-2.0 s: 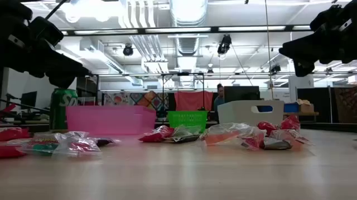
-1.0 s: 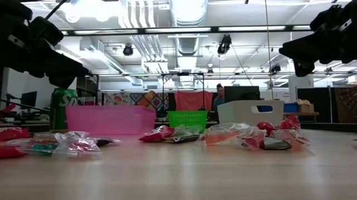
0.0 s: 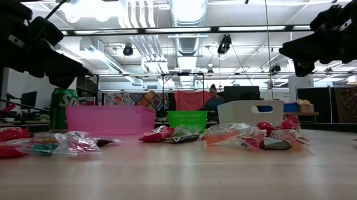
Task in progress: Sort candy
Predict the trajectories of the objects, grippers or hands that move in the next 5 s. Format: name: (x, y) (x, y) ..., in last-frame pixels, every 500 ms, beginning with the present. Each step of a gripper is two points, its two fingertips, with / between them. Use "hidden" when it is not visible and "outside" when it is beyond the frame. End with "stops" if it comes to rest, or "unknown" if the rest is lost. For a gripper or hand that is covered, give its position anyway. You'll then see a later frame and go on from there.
robot's left gripper: (85, 72)/(81, 69) (85, 72)/(81, 69) (85, 72)/(81, 69) (85, 72)/(81, 69) (90, 22)/(86, 16) (96, 12)/(93, 5) (99, 63)/(100, 57) (18, 101)/(20, 99) outside (1, 121)/(4, 128) (2, 135)/(5, 140)
robot's right gripper: (283, 55)/(280, 58) (283, 55)/(280, 58) (283, 55)/(280, 58) (283, 55)/(280, 58) (278, 56)/(277, 60) (275, 63)/(274, 67) (271, 63)/(271, 67) stops

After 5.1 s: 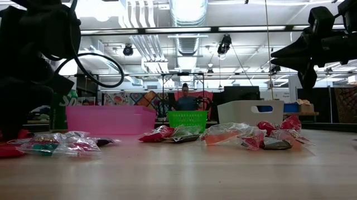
red candy packet: (12, 135) (13, 134) (49, 105) (131, 48) (182, 42) (187, 79) (186, 100) hidden hidden hidden hidden
robot's left gripper: (2, 135)/(5, 140) (4, 137)/(5, 138) (40, 116)/(40, 116) (162, 21)/(162, 21) (188, 33)/(188, 33) (192, 85)/(193, 85) (187, 94)/(191, 95) (182, 84)/(187, 85) (172, 60)/(176, 57) (157, 48)/(161, 40) (122, 39)/(121, 27)
robot's right gripper: (271, 63)/(271, 67) (271, 64)/(271, 67) (271, 64)/(271, 67) (271, 63)/(271, 67) (271, 63)/(271, 67) (271, 63)/(271, 67) (271, 63)/(271, 67) (272, 62)/(272, 66) (277, 62)/(277, 67) (296, 74)/(297, 79) outside

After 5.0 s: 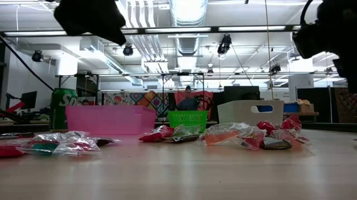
brown chocolate packet: hidden hidden hidden hidden (345, 95) (302, 73) (232, 37) (232, 74) hidden hidden hidden
robot's left gripper: (122, 39)/(121, 27) (117, 39)/(115, 25) (118, 39)/(118, 27) (121, 39)/(121, 27) (121, 38)/(121, 26) (113, 28)/(109, 10) (113, 24)/(106, 7) (91, 58)/(89, 50) (94, 58)/(93, 51) (87, 61)/(86, 53) (43, 72)/(45, 60)
robot's right gripper: outside outside outside outside outside (278, 42)/(278, 42) (219, 24)/(219, 24) (232, 83)/(232, 83) (244, 94)/(245, 94) (235, 91)/(242, 93) (223, 66)/(226, 74)

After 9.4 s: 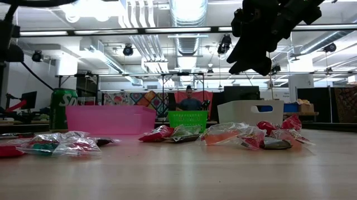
red candy packet: hidden hidden hidden hidden (32, 89) (102, 40) (135, 26) (145, 30) (149, 32) (155, 39) (183, 83)
robot's left gripper: outside outside outside outside (25, 91)/(25, 91) (110, 29)/(110, 29) (138, 27)/(138, 27) (145, 29)/(145, 29) (148, 30)/(148, 30) (148, 25)/(149, 25) (131, 26)/(135, 24)
robot's right gripper: (228, 62)/(230, 70) (228, 62)/(230, 70) (228, 62)/(230, 70) (229, 61)/(231, 70) (227, 56)/(227, 65) (204, 18)/(203, 28) (173, 1)/(173, 14) (153, 6)/(158, 23) (150, 17)/(152, 22) (155, 27)/(155, 28) (181, 74)/(181, 74)

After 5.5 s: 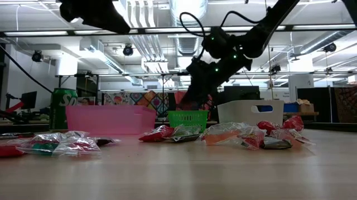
brown chocolate packet: (8, 136) (8, 136) (8, 136) (8, 136) (8, 136) (8, 136) (9, 137) (37, 114) (73, 82) (128, 24) (143, 26)
robot's left gripper: (125, 32)/(129, 31) (122, 45)/(124, 43) (32, 87)/(35, 87) outside outside (0, 133)/(10, 140) (4, 139)/(9, 142) (14, 127)/(14, 127) (90, 64)/(90, 64) (131, 16)/(131, 16) (147, 21)/(147, 21)
robot's right gripper: (183, 101)/(185, 102) (186, 95)/(192, 97) (185, 63)/(188, 68) (198, 46)/(198, 54) (215, 31)/(214, 40) (211, 28)/(211, 39) (209, 26)/(209, 37) (216, 41)/(215, 49) (200, 40)/(197, 48) (168, 11)/(163, 22) outside/(155, 6)

